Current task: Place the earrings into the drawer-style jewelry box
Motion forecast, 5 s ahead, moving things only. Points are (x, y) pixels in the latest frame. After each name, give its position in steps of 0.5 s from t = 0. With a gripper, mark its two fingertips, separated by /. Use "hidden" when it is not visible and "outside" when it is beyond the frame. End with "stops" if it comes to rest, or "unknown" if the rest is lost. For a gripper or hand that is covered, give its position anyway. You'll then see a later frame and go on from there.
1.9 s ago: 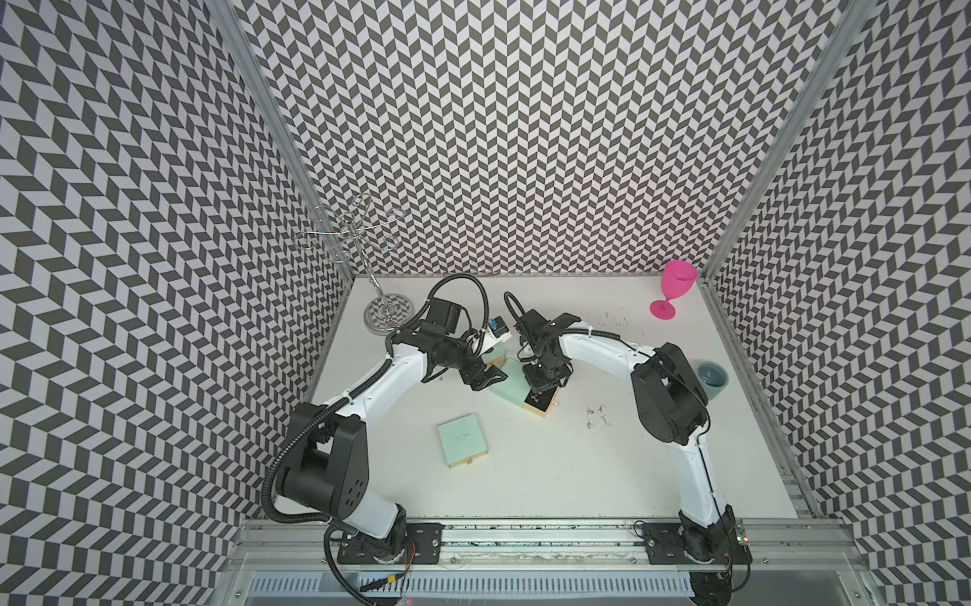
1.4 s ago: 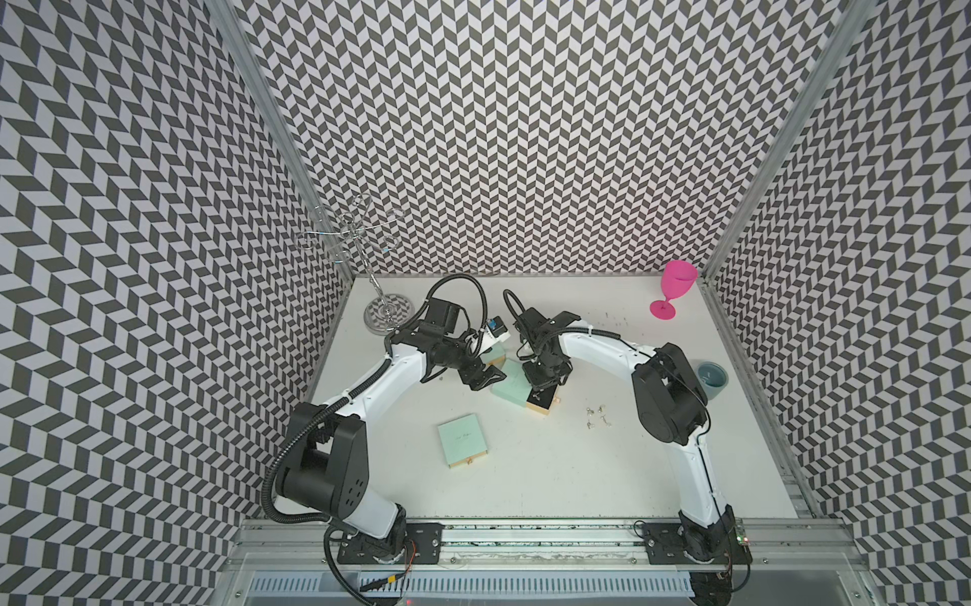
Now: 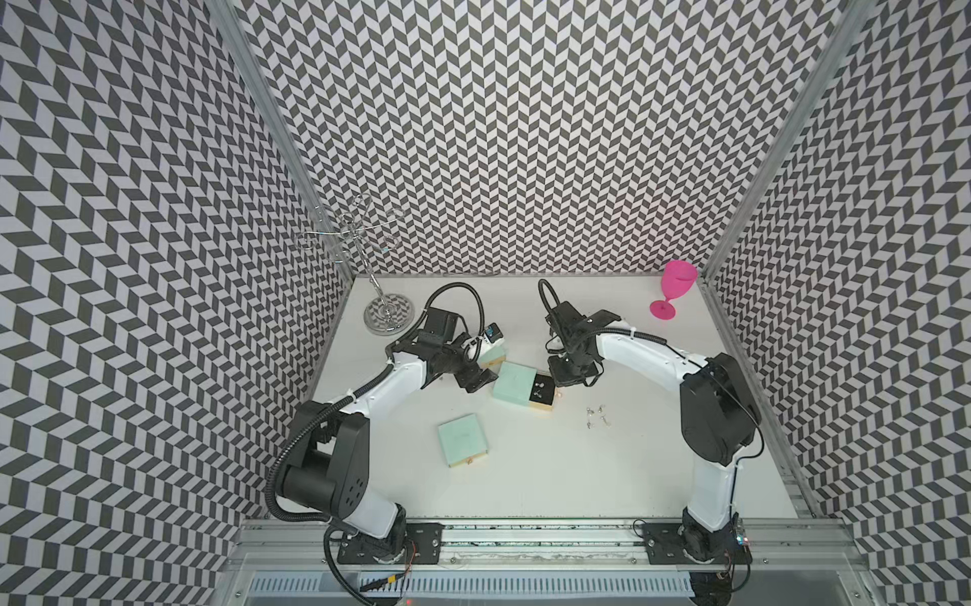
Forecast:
left gripper: (492, 382)/(498, 376) (492, 382)/(498, 376) (491, 382)/(497, 376) (490, 382)/(496, 376) (489, 380)/(495, 374) (485, 375)/(491, 369) (488, 380)/(494, 374) (492, 384)/(497, 378) (494, 384)/(499, 378) (494, 362)/(499, 356) (478, 340)/(484, 334)
right gripper: (555, 383)/(560, 385) (542, 377)/(546, 379) (539, 381)/(544, 383) (537, 385)/(542, 386) (537, 380)/(541, 382) (537, 364)/(541, 365) (541, 371)/(545, 373) (546, 379)/(549, 381) (549, 383)/(552, 386) (548, 377)/(552, 380) (536, 380)/(541, 383)

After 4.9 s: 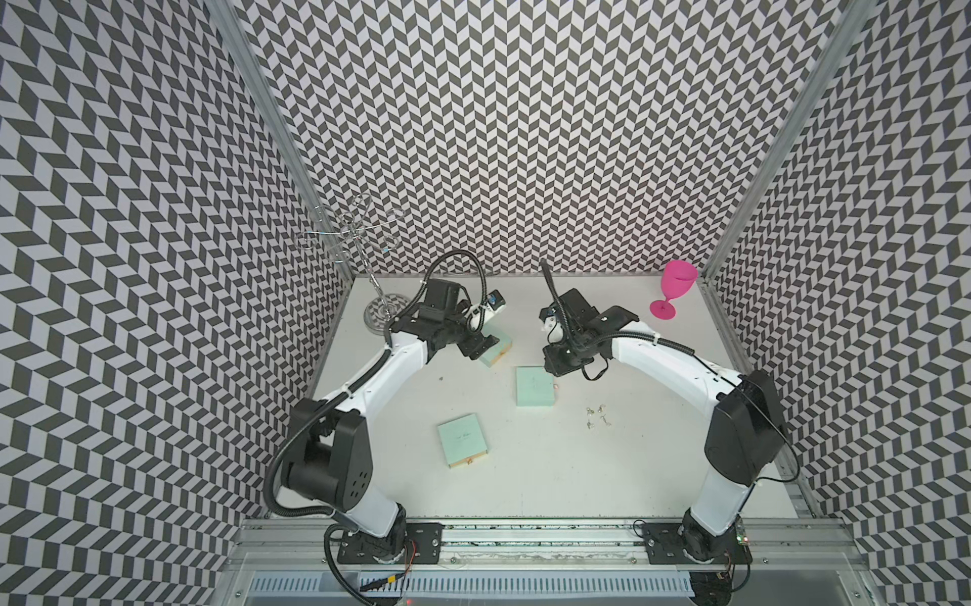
mint drawer-style jewelry box: (534, 386) (535, 385) (544, 378) (564, 364) (569, 355) stops
mint drawer-style jewelry box: (489, 344) (489, 344) (489, 344) (489, 344) (489, 344) (489, 345) (495, 356) (501, 366) (504, 370) stops
left gripper: (493, 345)/(499, 339) (439, 332)/(445, 325) (437, 339)/(443, 332) (450, 335)/(456, 329) (474, 310)/(480, 304) (486, 322)/(492, 316) (479, 343)/(485, 338) (483, 359)/(489, 355) (495, 362)/(501, 358) (495, 336)/(501, 332) (490, 359)/(496, 355)
right gripper: (548, 371)/(552, 374) (510, 405)/(514, 408) (517, 405)/(521, 408) (534, 373)/(538, 376) (533, 344)/(537, 347) (536, 347)/(541, 350) (540, 347)/(544, 350) (545, 366)/(549, 370) (548, 383)/(551, 388) stops

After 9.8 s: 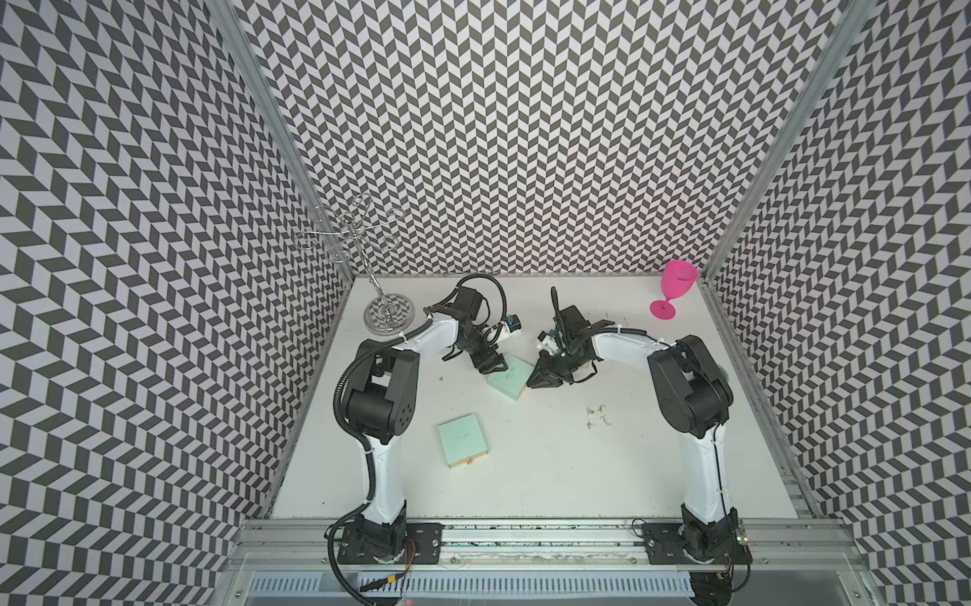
left gripper: (502, 371)/(508, 367) (502, 373)/(508, 368) (502, 375)/(508, 370) (502, 376)/(508, 371) (504, 379)/(510, 374) (504, 379)/(510, 374) (504, 379)/(510, 374) (504, 376)/(510, 371) (504, 369)/(510, 363) (508, 351)/(514, 346) (509, 343)/(515, 338)
right gripper: (526, 383)/(532, 389) (528, 388)/(531, 391) (530, 391)/(533, 393) (534, 394)/(537, 395) (539, 400)/(542, 401) (546, 409)/(549, 411) (549, 412)/(552, 414) (552, 410)/(555, 412) (554, 401)/(558, 405) (576, 401)/(581, 405) (588, 410)/(594, 413)

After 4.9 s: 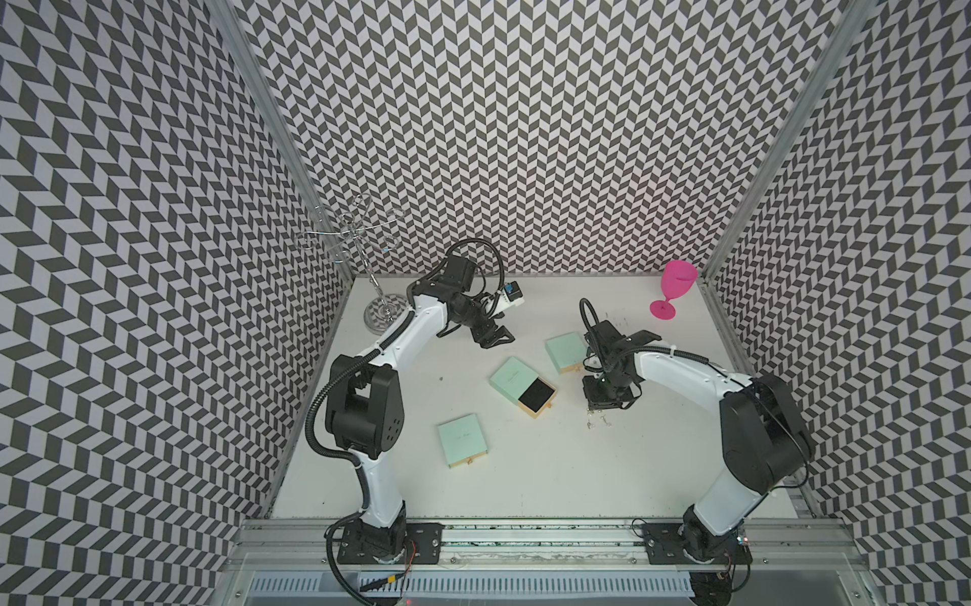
left gripper: (510, 342)/(516, 338) (507, 345)/(513, 340) (504, 350)/(510, 345) (504, 354)/(510, 350) (504, 353)/(510, 349) (502, 359)/(508, 354) stops
right gripper: (589, 408)/(595, 411) (587, 419)/(593, 421) (586, 427)/(592, 429) (586, 426)/(590, 427) (586, 426)/(589, 426) (576, 407)/(579, 407) (559, 391)/(562, 391) (533, 393)/(536, 393) stops

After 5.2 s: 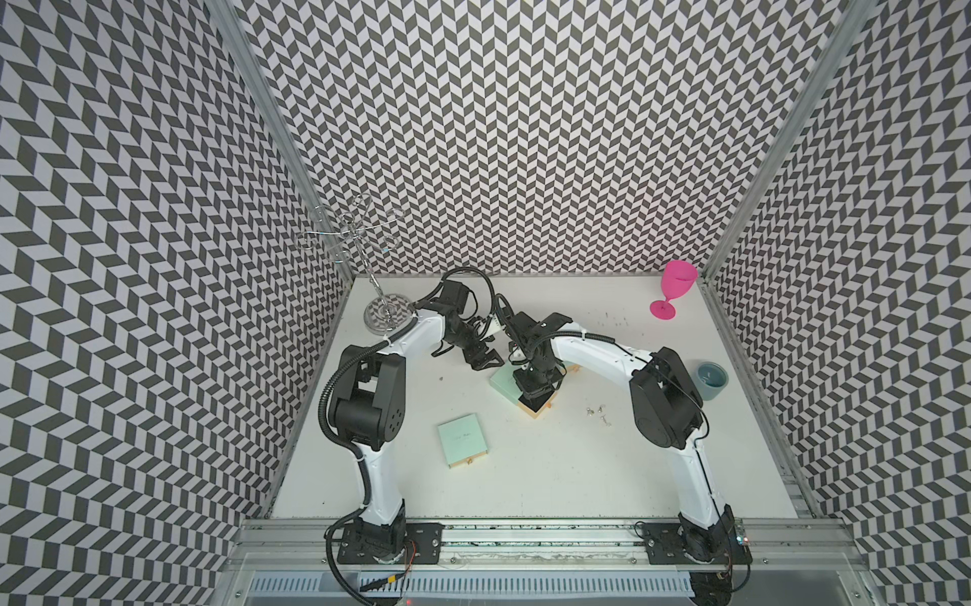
right gripper: (529, 397)/(532, 397) (529, 397)/(532, 397) (529, 397)/(532, 397) (529, 397)/(532, 397) (529, 396)/(532, 396) (529, 394)/(532, 395) (529, 394)/(534, 396) (528, 396)/(532, 397) (526, 397)/(531, 398) (549, 396)/(554, 398) (572, 394)/(578, 397)

